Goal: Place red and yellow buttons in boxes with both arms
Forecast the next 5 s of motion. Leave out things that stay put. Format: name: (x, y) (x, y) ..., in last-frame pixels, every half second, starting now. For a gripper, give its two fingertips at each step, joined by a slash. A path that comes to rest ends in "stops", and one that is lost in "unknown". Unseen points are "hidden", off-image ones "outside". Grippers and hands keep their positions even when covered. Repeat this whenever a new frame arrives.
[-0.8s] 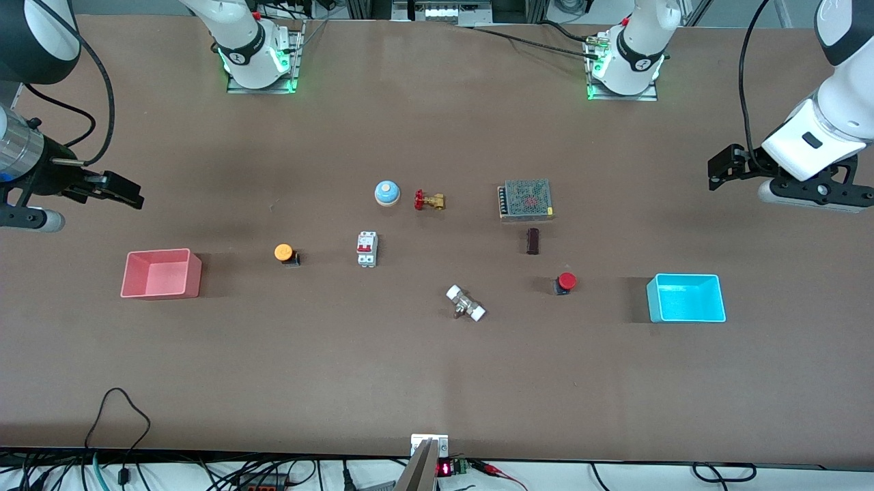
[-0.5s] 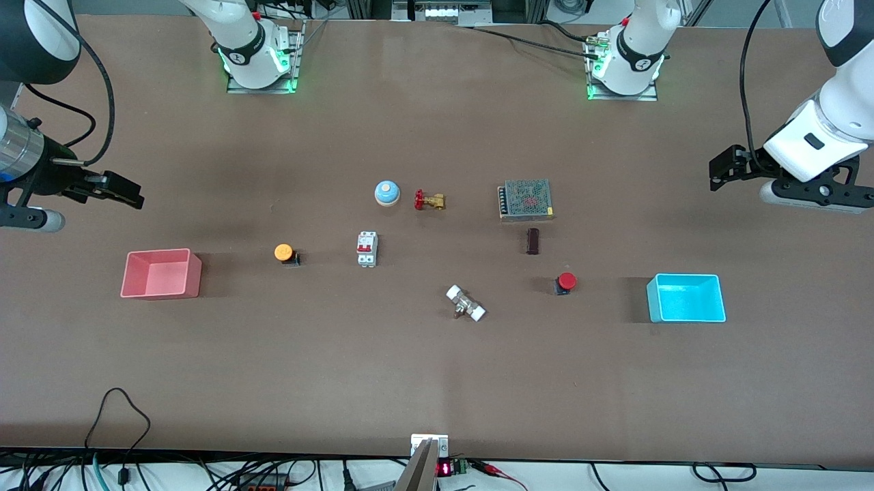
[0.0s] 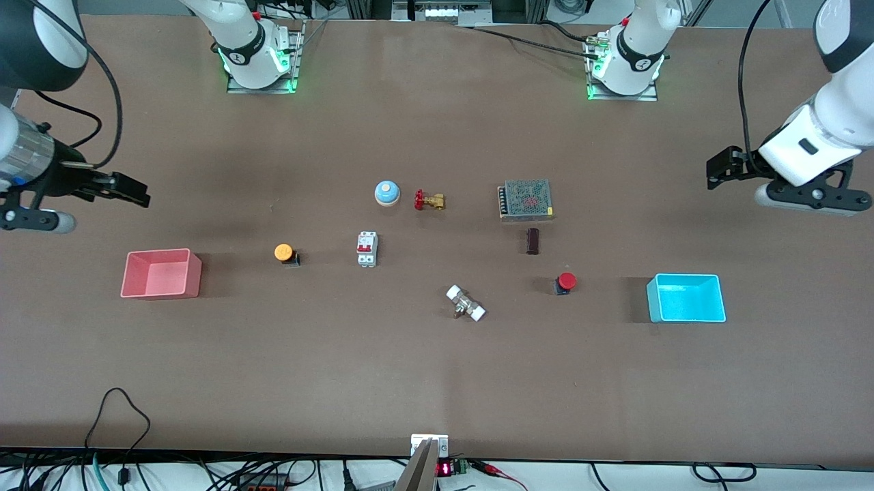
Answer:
yellow push button: (287, 255) (287, 255) (287, 255) (287, 255) (287, 255) (287, 255) (287, 255) (281, 256) (183, 256) (123, 259) (145, 273)
robot's left gripper: (710, 186)/(763, 192) (650, 200)/(697, 208) (577, 273)/(619, 275) (545, 290)/(582, 289) (546, 287)/(581, 285) (547, 289)/(576, 288) (553, 290)/(567, 290) (592, 297)/(607, 296) (683, 307)/(699, 307) (672, 300)/(687, 299) (669, 300)/(683, 299)
robot's right gripper: (96, 197)/(145, 202) (156, 210)/(202, 211) (217, 237)/(256, 238) (251, 246)/(288, 246) (268, 251)/(304, 250) (270, 254)/(304, 253) (279, 255)/(295, 255) (274, 258)/(289, 257) (185, 256)/(203, 256) (122, 263)/(139, 262) (145, 279)/(160, 279)

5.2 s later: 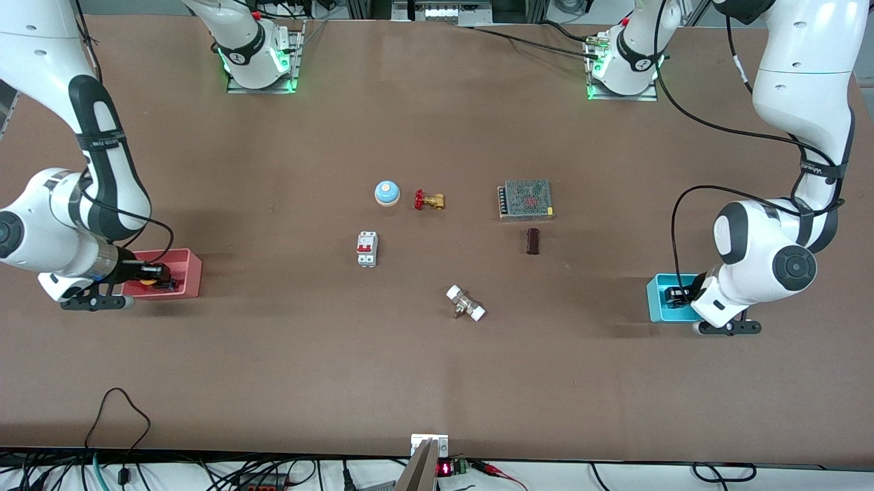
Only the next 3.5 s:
robot's left gripper: (668, 300)/(686, 299) (668, 295)/(705, 295) (688, 269)/(731, 270) (709, 219)/(761, 224) (722, 201)/(778, 205) (715, 181)/(769, 185) stops
robot's right gripper: (151, 279)/(167, 279) (158, 277)/(173, 277) (155, 277)/(179, 276) (140, 280)/(177, 279) (80, 256)/(126, 253) (68, 206)/(120, 202) (79, 192)/(133, 191) (80, 194)/(134, 193)

